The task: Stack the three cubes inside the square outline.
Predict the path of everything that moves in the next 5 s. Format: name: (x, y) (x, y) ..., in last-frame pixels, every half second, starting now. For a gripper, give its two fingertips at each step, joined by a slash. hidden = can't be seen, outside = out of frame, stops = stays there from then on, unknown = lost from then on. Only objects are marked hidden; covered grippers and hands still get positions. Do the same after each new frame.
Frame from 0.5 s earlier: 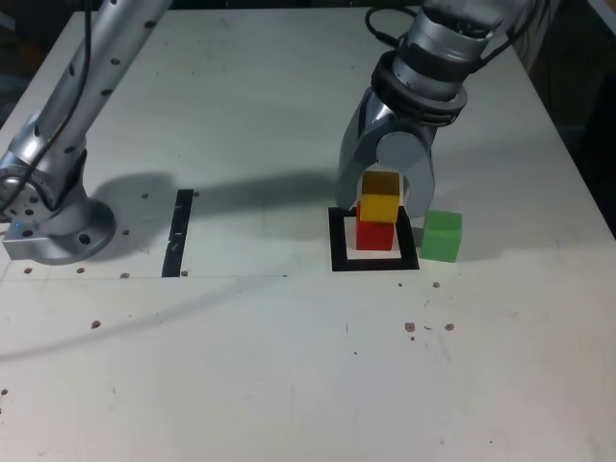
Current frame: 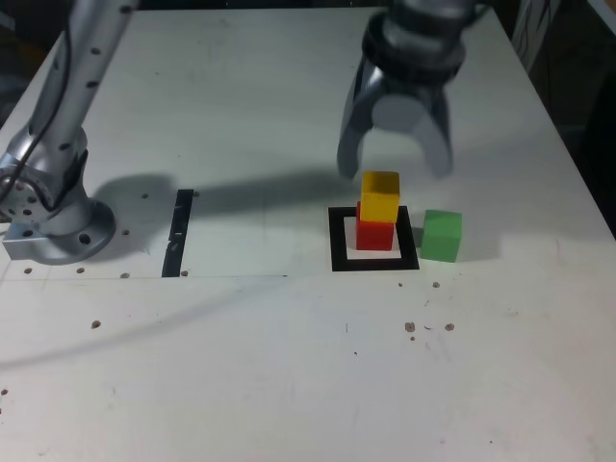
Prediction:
green cube: (442, 236) (442, 236) (442, 236) (442, 236) (442, 236) (442, 236) (442, 236) (449, 230) (475, 194) (429, 142) (373, 123)
gripper: (438, 190)/(354, 168) (497, 179)/(404, 156) (510, 209)/(421, 181) (501, 231)/(417, 200) (492, 253)/(411, 220) (481, 265)/(410, 235) (445, 252)/(415, 240) (434, 241)/(423, 237) (446, 231)/(436, 227) (429, 124)/(419, 122) (363, 127)/(354, 124)

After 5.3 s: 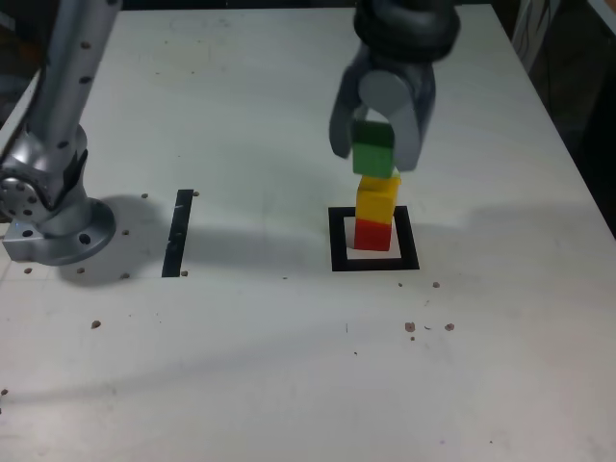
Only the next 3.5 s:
green cube: (373, 149) (375, 162) stops
gripper: (368, 154)/(360, 151) (370, 167)/(362, 163) (389, 176)/(360, 165) (402, 188)/(360, 171) (437, 192)/(357, 159) (439, 172)/(349, 144) (343, 113)/(251, 92) (312, 164)/(228, 154)

